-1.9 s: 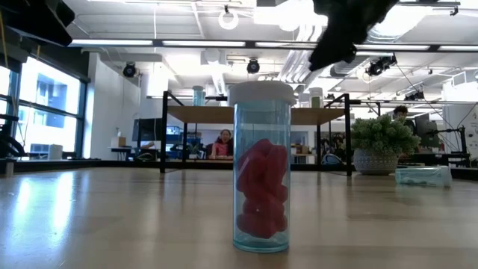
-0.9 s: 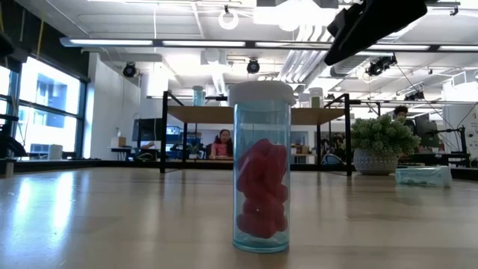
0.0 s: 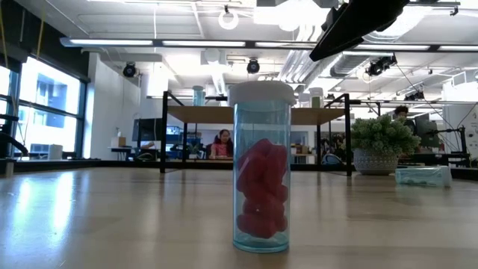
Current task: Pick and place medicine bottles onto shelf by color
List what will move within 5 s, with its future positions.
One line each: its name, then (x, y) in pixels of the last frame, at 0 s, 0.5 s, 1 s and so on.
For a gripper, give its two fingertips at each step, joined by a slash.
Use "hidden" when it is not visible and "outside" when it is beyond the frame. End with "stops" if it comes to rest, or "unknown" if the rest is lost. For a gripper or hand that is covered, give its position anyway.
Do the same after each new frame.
clear bottle with pink contents: hidden hidden hidden hidden hidden (122, 88) (183, 72) (202, 59) (201, 55) (207, 48) (211, 44)
robot's left gripper: outside outside outside outside (44, 172)/(24, 179) (144, 91)/(128, 84) (198, 95)/(193, 88) (210, 80)/(209, 73) (209, 78)/(207, 70) (217, 69)/(216, 60) (221, 66)/(221, 57)
robot's right gripper: (321, 50)/(312, 59) (321, 50)/(312, 58) (321, 49)/(312, 59) (318, 46)/(311, 56) (302, 21)/(297, 36) (297, 23)/(292, 38) (263, 30)/(260, 43) (239, 5)/(238, 22) (206, 3)/(209, 22) (202, 11)/(205, 30) (203, 21)/(207, 37)

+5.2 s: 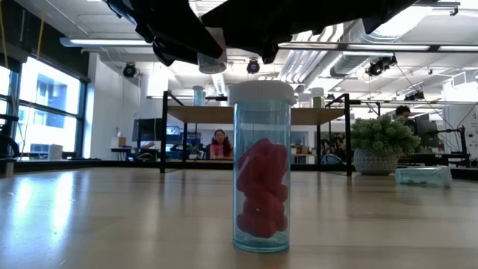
clear bottle with pink contents: (211, 44) (213, 46) (222, 58) (281, 11) hidden (326, 49) (324, 61) (323, 75) (321, 90) (320, 94) (320, 95)
robot's left gripper: (221, 66)/(221, 57) (222, 64)/(224, 52) (222, 66)/(223, 49) (221, 62)/(220, 44) (212, 53)/(208, 32) stops
robot's right gripper: (203, 22)/(206, 36) (205, 26)/(207, 39) (212, 39)/(214, 50) (256, 3)/(257, 13) outside (318, 23)/(323, 28) (320, 59)/(326, 63) (312, 80)/(320, 82) (314, 84)/(322, 86) (313, 88)/(321, 89) (313, 89)/(322, 91)

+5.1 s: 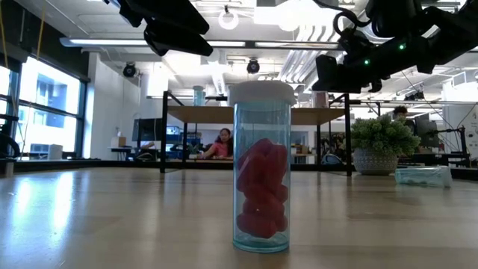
clear bottle with pink contents: (320, 95) (320, 95) (320, 95) (320, 95) (320, 95) (320, 95) (319, 95) (315, 95) (314, 95) (311, 95) (310, 95)
robot's right gripper: (313, 90)/(323, 92) (312, 88)/(324, 90) (310, 78)/(322, 81) (310, 50)/(322, 52) (316, 56)/(328, 58) (322, 86)/(334, 87) (329, 93)/(341, 94) (322, 107)/(335, 107) (321, 105)/(333, 105) (316, 103)/(327, 104) (322, 97)/(333, 97)

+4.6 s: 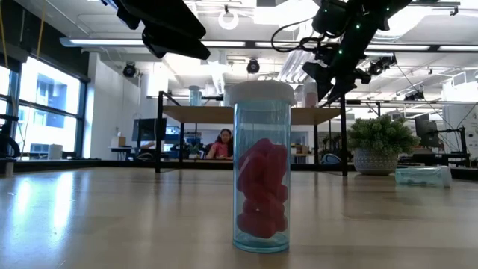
robot's left gripper: (209, 56)/(204, 37) (208, 57)/(204, 38) (207, 58)/(202, 40) (174, 78)/(164, 64) (149, 75)/(131, 59) (151, 72)/(133, 55) (154, 69)/(137, 52) (156, 69)/(141, 52) stops
robot's right gripper: (316, 103)/(327, 104) (326, 93)/(337, 94) (361, 82)/(371, 87) (363, 93)/(365, 103) (365, 63)/(350, 84) (357, 105)/(324, 115) (349, 157)/(280, 157) (315, 194)/(249, 188) (295, 182)/(233, 186) (278, 183)/(237, 186) (266, 177)/(238, 180)

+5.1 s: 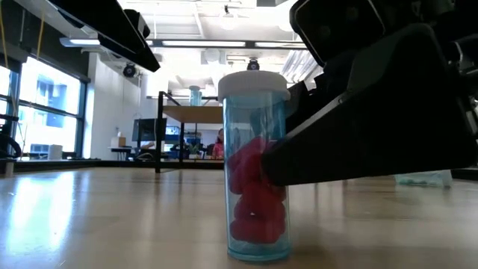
blue bottle with red pills: (256, 166) (212, 61) (212, 36) (222, 19) (211, 30) (200, 42) (198, 45) (199, 46) (199, 45) (196, 41) (193, 38)
robot's left gripper: (157, 69)/(142, 52) (158, 67)/(144, 50) (182, 41)/(169, 21) (186, 41)/(177, 24) (187, 41)/(181, 24) (201, 40)/(200, 21) (210, 41)/(208, 20) (208, 36)/(206, 21) (208, 34)/(207, 24) (205, 39)/(203, 30) (200, 33)/(200, 25)
robot's right gripper: (267, 177)/(239, 180) (212, 69)/(200, 84) (206, 18)/(205, 30) (219, 12)/(217, 23) (203, 59)/(202, 67) (196, 39)/(194, 49) (197, 43)/(196, 52) (197, 43)/(196, 52) (197, 42)/(196, 52) (202, 44)/(201, 61) (248, 22)/(242, 44)

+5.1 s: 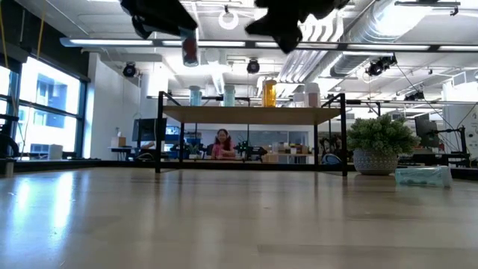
blue bottle with red pills: (189, 43) (189, 55) (188, 66) (189, 76) (189, 87) (190, 93) stops
robot's left gripper: (199, 33)/(200, 27) (194, 57)/(198, 54) (189, 65)/(194, 62) (191, 84)/(196, 82) (191, 89)/(196, 88) (190, 90)/(196, 89) (191, 82)/(200, 80) (176, 66)/(183, 64) (154, 74)/(159, 70) (155, 90)/(155, 82) (148, 87)/(143, 74)
robot's right gripper: (254, 12)/(246, 35) outside/(263, 0) outside/(261, 5) outside/(260, 7) outside/(260, 8) outside/(261, 9) outside/(263, 14) outside/(271, 6) (331, 3)/(327, 21) (378, 68)/(379, 75) (400, 94)/(403, 96)

